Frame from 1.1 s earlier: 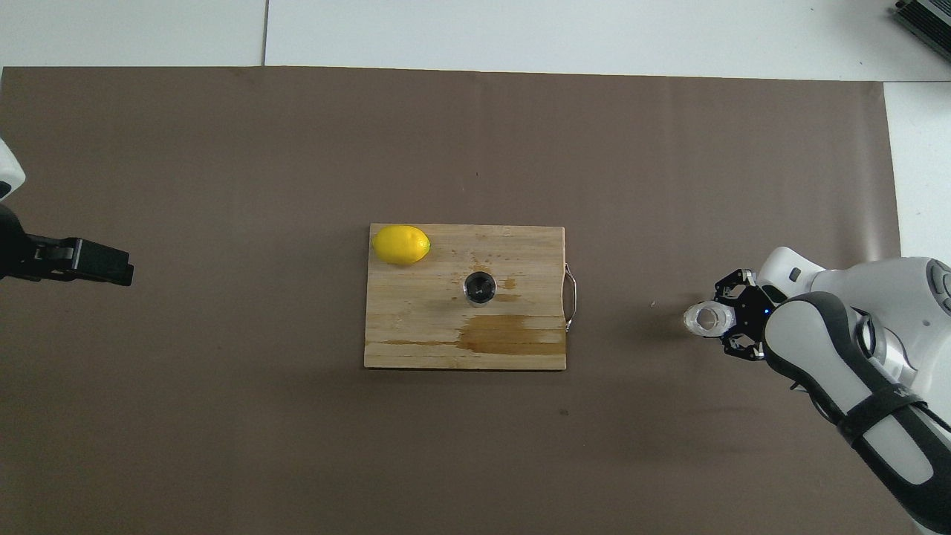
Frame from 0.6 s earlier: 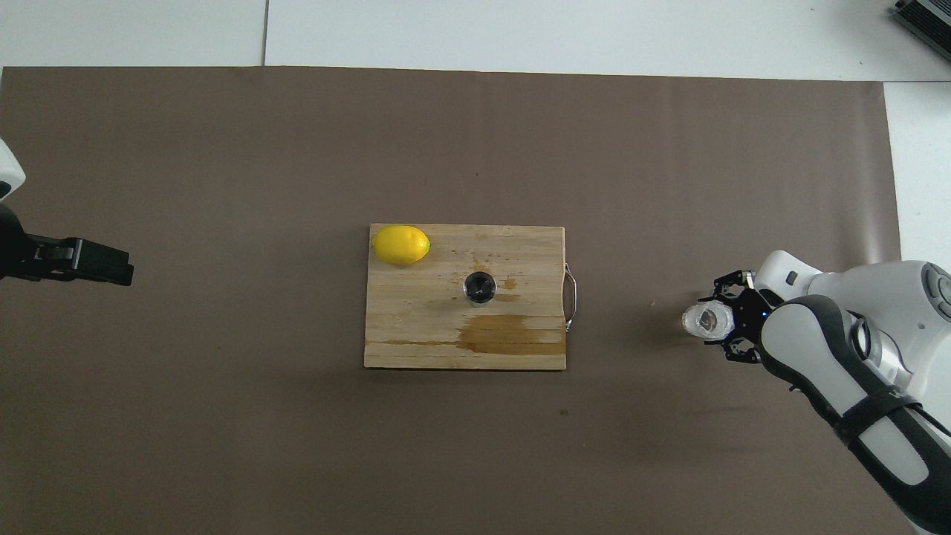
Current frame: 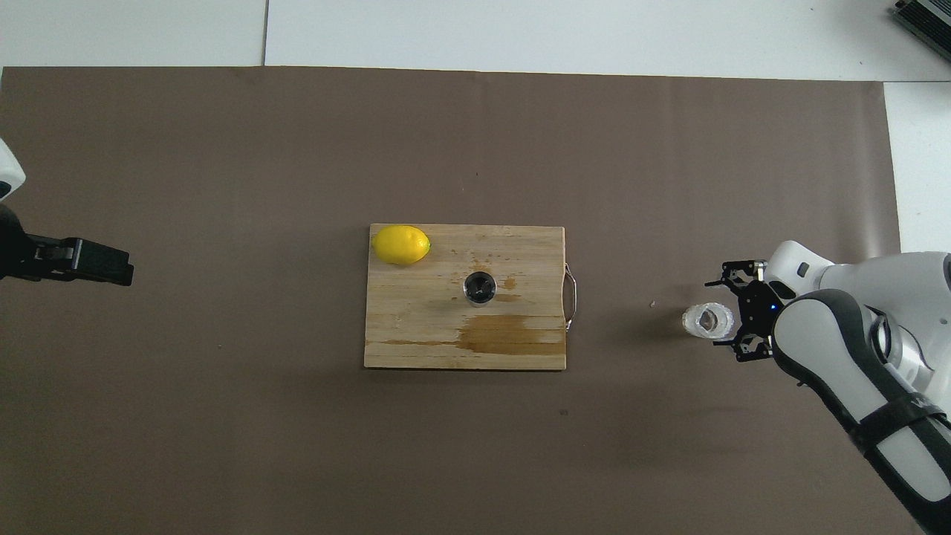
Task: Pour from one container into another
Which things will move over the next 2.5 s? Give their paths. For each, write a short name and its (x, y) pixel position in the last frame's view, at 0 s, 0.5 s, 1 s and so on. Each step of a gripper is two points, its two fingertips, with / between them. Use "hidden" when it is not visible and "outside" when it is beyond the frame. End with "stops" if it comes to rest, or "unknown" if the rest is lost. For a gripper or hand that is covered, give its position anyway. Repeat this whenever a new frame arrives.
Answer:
robot's right gripper: (720, 282)/(726, 339) (768, 247)/(751, 310) (827, 194)/(776, 250) (860, 186)/(782, 203) (852, 247)/(773, 231) (853, 267)/(773, 251)

